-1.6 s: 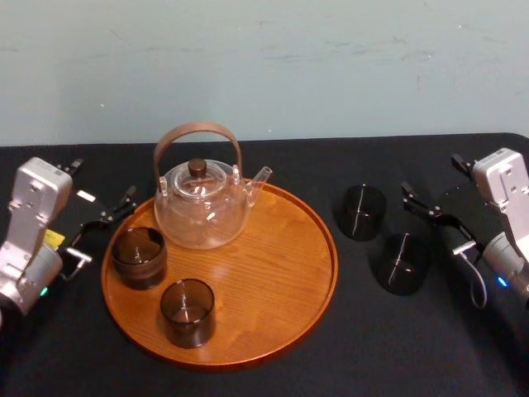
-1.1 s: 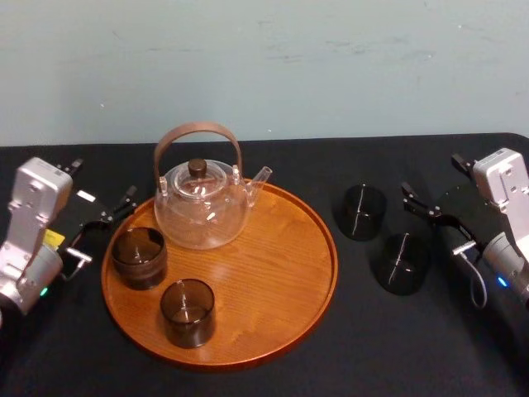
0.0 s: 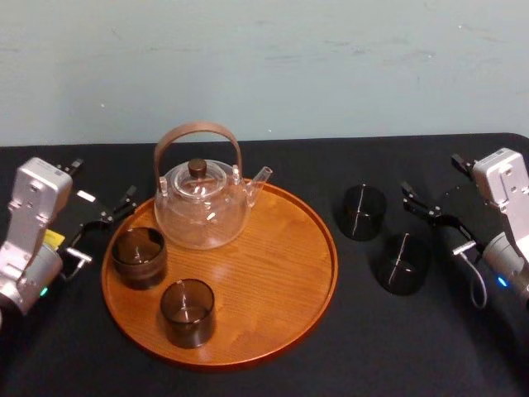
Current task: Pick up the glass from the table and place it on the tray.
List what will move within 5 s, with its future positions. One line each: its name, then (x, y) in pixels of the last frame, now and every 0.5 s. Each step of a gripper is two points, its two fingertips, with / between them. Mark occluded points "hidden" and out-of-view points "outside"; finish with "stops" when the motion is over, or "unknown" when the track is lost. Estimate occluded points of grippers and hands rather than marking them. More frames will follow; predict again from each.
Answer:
robot's right gripper: (407, 182)/(454, 158) (407, 182)/(454, 158) (398, 193)/(443, 168) (393, 223)/(438, 196) (385, 241)/(429, 214) (392, 245)/(435, 220) (390, 255)/(432, 231) (388, 263)/(429, 238) (386, 267)/(427, 243) (384, 271)/(424, 248) (380, 269)/(420, 245)

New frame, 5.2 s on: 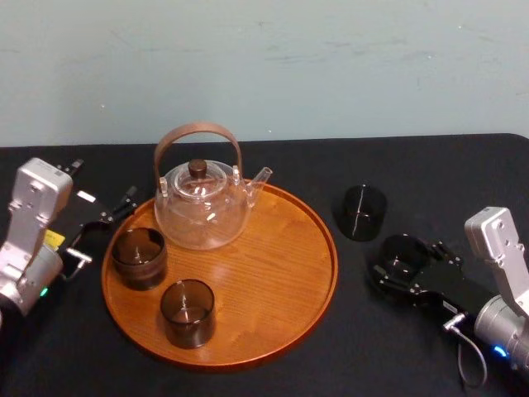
smoky glass cup: (400, 264) (399, 264) (399, 263) (372, 247) (324, 251) (283, 264) (268, 279) (263, 283) (258, 286) (256, 289) (255, 290)
robot's right gripper: (378, 266)/(417, 242) (377, 265)/(415, 242) (378, 264)/(414, 242) (352, 249)/(387, 223) (290, 254)/(323, 222) (259, 270)/(291, 236) (246, 286)/(275, 251) (238, 291)/(267, 254) (235, 293)/(264, 257) (232, 298)/(260, 262) (232, 299)/(263, 260)

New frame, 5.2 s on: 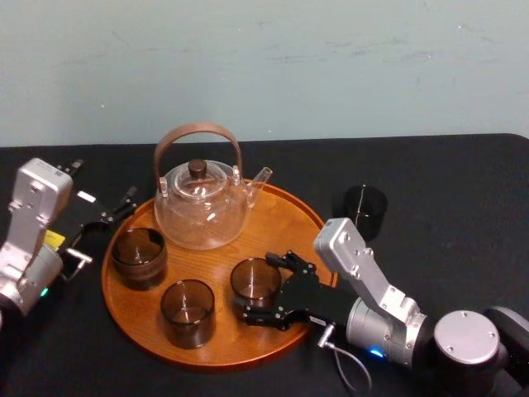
robot's right gripper: (235, 296)/(266, 257) (260, 279)/(295, 238) (315, 272)/(352, 237) (380, 251)/(421, 227) (384, 235)/(424, 212) (366, 222)/(405, 200) (361, 213)/(399, 192) (354, 209)/(391, 187) (351, 209)/(388, 187) (347, 208)/(382, 185) (346, 207)/(382, 185)

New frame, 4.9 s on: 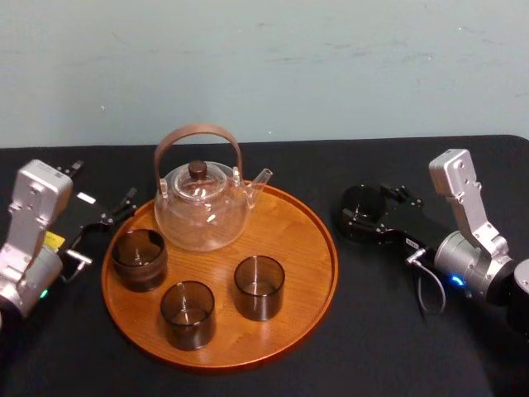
smoky glass cup: (361, 213) (360, 213) (360, 210) (360, 207) (355, 202) (331, 204) (308, 208) (290, 212) (280, 218) (280, 221) (280, 224)
robot's right gripper: (346, 207)/(382, 185) (348, 206)/(380, 186) (348, 206)/(379, 186) (348, 206)/(379, 187) (344, 198)/(375, 176) (320, 202)/(350, 177) (296, 205)/(324, 178) (279, 208)/(306, 181) (269, 214)/(296, 187) (267, 219)/(294, 191) (266, 222)/(296, 190)

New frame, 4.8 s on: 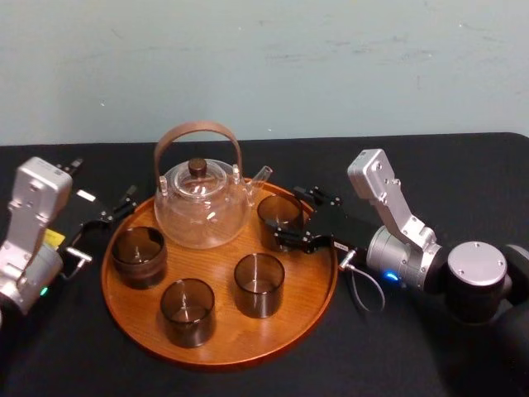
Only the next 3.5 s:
robot's right gripper: (268, 219)/(294, 192) (266, 221)/(297, 190) (272, 212)/(303, 179) (307, 206)/(342, 173) (366, 197)/(406, 171) (393, 191)/(435, 169) stops

